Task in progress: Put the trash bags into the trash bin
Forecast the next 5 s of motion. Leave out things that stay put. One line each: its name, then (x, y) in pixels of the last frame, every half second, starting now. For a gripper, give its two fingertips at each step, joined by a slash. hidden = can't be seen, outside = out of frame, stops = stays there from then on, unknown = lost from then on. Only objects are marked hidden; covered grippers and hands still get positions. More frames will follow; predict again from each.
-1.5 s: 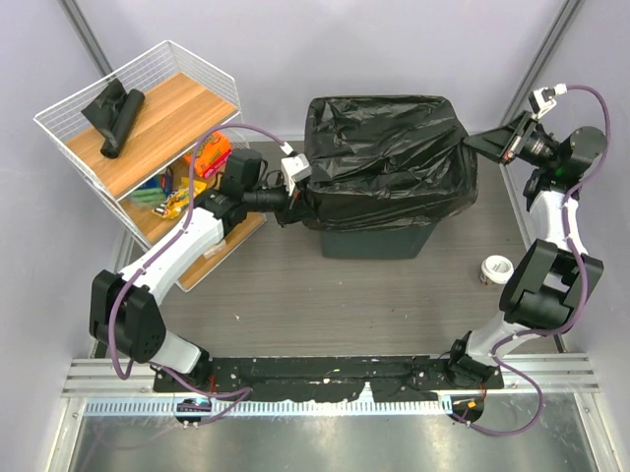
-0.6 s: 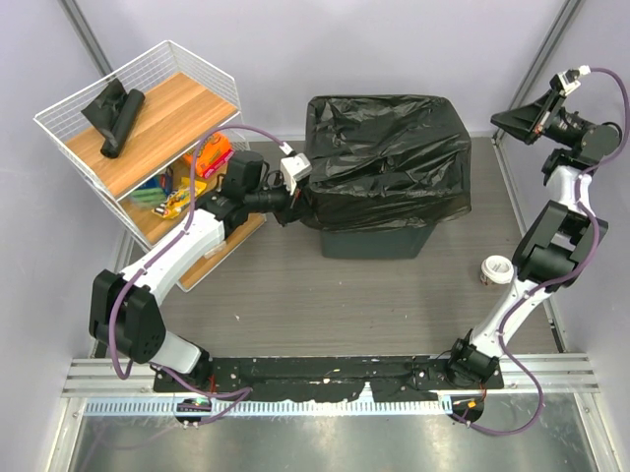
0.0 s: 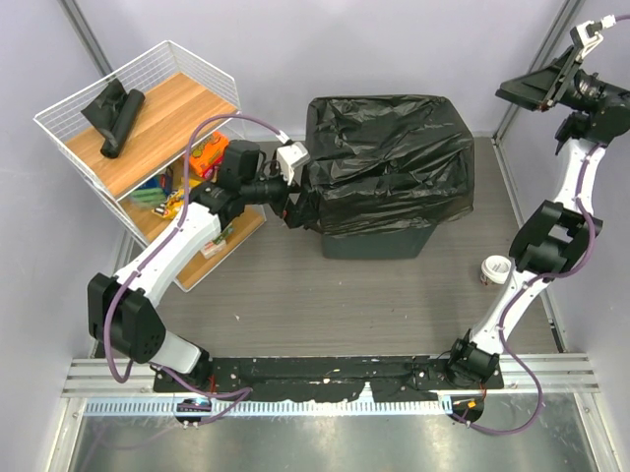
white wire rack with wooden shelves: (159, 162) (159, 162) (159, 162) (159, 162) (159, 162) (158, 157) (155, 149) (152, 147) (151, 146) (156, 148) (156, 148)
roll of black trash bags: (115, 117) (115, 117) (115, 117) (115, 117) (115, 117) (113, 113) (111, 109) (106, 106) (107, 104) (132, 109) (138, 112)
robot's left gripper: (301, 191)/(319, 215) (300, 188)/(317, 213) (283, 154)/(307, 183) (261, 180)/(278, 213) (261, 192)/(273, 223) (260, 192)/(273, 220) (238, 174)/(255, 200) (258, 161)/(275, 184) (276, 130)/(289, 156) (281, 136)/(292, 164) (284, 140)/(294, 169)
robot's right gripper: (500, 86)/(495, 92) (512, 41)/(515, 47) (460, 98)/(489, 100) (475, 113)/(515, 108) (471, 135)/(509, 133) (467, 144)/(504, 142) (459, 159)/(495, 155) (454, 191)/(487, 178) (456, 217)/(490, 194) (452, 226)/(484, 204) (450, 229)/(481, 208)

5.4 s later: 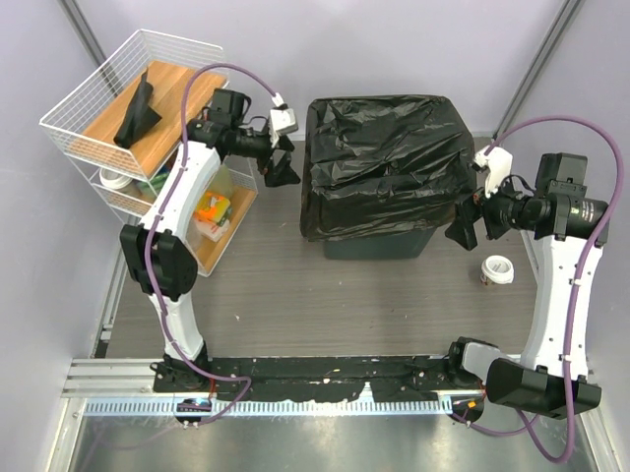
robot's left gripper: (295, 151)/(301, 181) (311, 177)/(314, 202) (313, 190)/(313, 191) (312, 188)/(312, 188) (310, 196)/(310, 196) (309, 200)/(309, 200) (313, 209)/(313, 209) (308, 216)/(308, 216) (285, 164)/(297, 193) (303, 155)/(306, 185) (319, 162)/(318, 187)
robot's right gripper: (448, 233)/(477, 212) (447, 226)/(461, 213) (448, 227)/(472, 207) (456, 212)/(484, 188) (457, 207)/(457, 207) (455, 219)/(455, 219) (453, 227)/(453, 227) (456, 228)/(456, 228) (451, 228)/(451, 228) stops

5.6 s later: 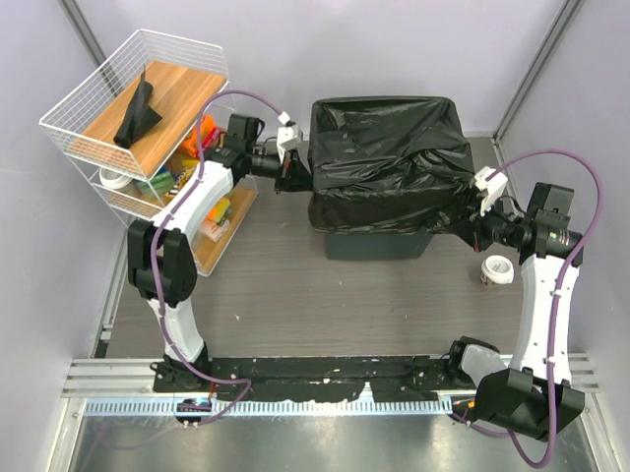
black trash bag: (389, 166) (389, 168) (389, 169) (391, 170) (393, 172) (395, 173) (395, 176) (395, 177) (396, 178) stops
dark green trash bin: (388, 177) (388, 177) (388, 177) (390, 177) (392, 178) (394, 178) (395, 180) (395, 180) (396, 180) stops
robot's left gripper: (319, 188)/(319, 188) (311, 199)/(311, 202) (296, 197)/(300, 229) (315, 196)/(327, 219) (320, 218)/(320, 218) (320, 222)/(320, 222) (319, 225)/(319, 225) (319, 227)/(319, 227) (321, 231)/(321, 231) (322, 232)/(322, 232) (328, 232)/(328, 232)
robot's right gripper: (451, 228)/(451, 228) (456, 228)/(456, 228) (456, 230)/(456, 230) (454, 230)/(454, 230) (448, 236)/(448, 236) (453, 243)/(453, 243) (447, 252)/(447, 252) (445, 254)/(445, 254) (441, 255)/(441, 255) stops

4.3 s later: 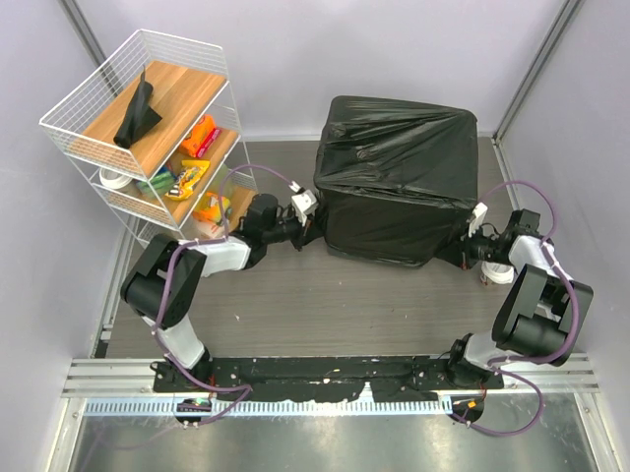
robot's left gripper: (321, 232)/(322, 232) (327, 232)/(327, 232) (330, 232)/(330, 232) (332, 231)/(332, 231) (330, 230)/(330, 230) (303, 238)/(322, 251) (296, 206)/(321, 226) (305, 88)/(340, 116) (382, 142)/(404, 174) (386, 161)/(405, 192) (380, 170)/(399, 200)
robot's right gripper: (439, 255)/(439, 255) (440, 258)/(440, 258) (441, 259)/(441, 259) (444, 258)/(444, 258) (449, 258)/(449, 258) (457, 270)/(465, 266) (466, 248)/(486, 240) (479, 228)/(506, 222) (477, 229)/(505, 223) (480, 223)/(510, 218) (488, 178)/(519, 172)

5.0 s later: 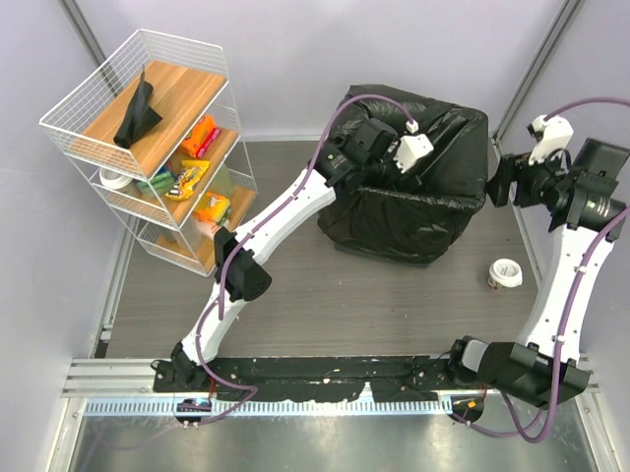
black trash bag: (403, 175) (403, 175) (401, 176) (401, 177) (403, 177) (403, 176) (403, 176) (403, 176) (403, 176) (400, 177) (381, 192)
dark green trash bin: (404, 179) (404, 179) (402, 179) (401, 180) (403, 180) (403, 180) (403, 180) (403, 180) (403, 180) (400, 181) (381, 196)
robot's left gripper: (381, 169)/(399, 200) (380, 167)/(399, 197) (370, 130)/(395, 165) (329, 113)/(360, 148) (298, 126)/(328, 157) (309, 131)/(339, 159) (306, 126)/(337, 153) (305, 98)/(340, 122) (301, 102)/(336, 127) (294, 102)/(328, 126) (289, 91)/(323, 115)
robot's right gripper: (487, 187)/(517, 181) (474, 142)/(503, 133) (429, 122)/(454, 109) (376, 150)/(395, 137) (389, 173)/(407, 159) (390, 186)/(408, 171) (393, 160)/(416, 141) (404, 125)/(433, 100) (405, 126)/(431, 100) (413, 120)/(425, 105) (403, 125)/(409, 112)

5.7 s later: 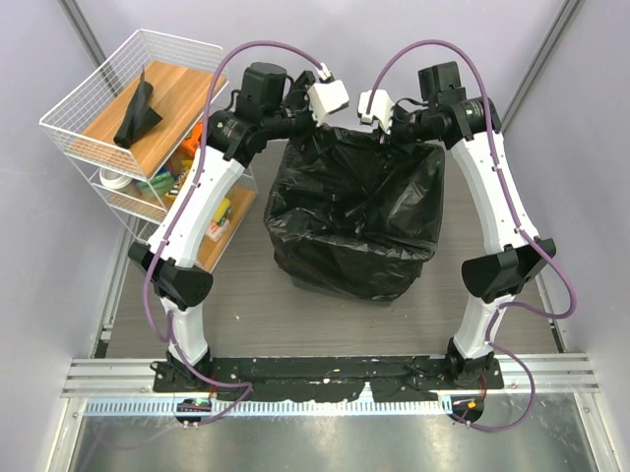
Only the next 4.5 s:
robot's left gripper: (317, 110)/(334, 147) (314, 108)/(326, 146) (322, 131)/(325, 148) (324, 135)/(324, 136) (325, 134)/(325, 134) (324, 138)/(324, 138) (325, 139)/(325, 139) (322, 156)/(322, 156) stops
robot's right gripper: (374, 151)/(376, 141) (374, 155)/(375, 146) (374, 156)/(376, 148) (377, 156)/(384, 138) (382, 153)/(394, 128) (342, 215)/(346, 194) (344, 240)/(343, 222) (354, 246)/(352, 231) (358, 252)/(356, 237) (361, 247)/(359, 231)

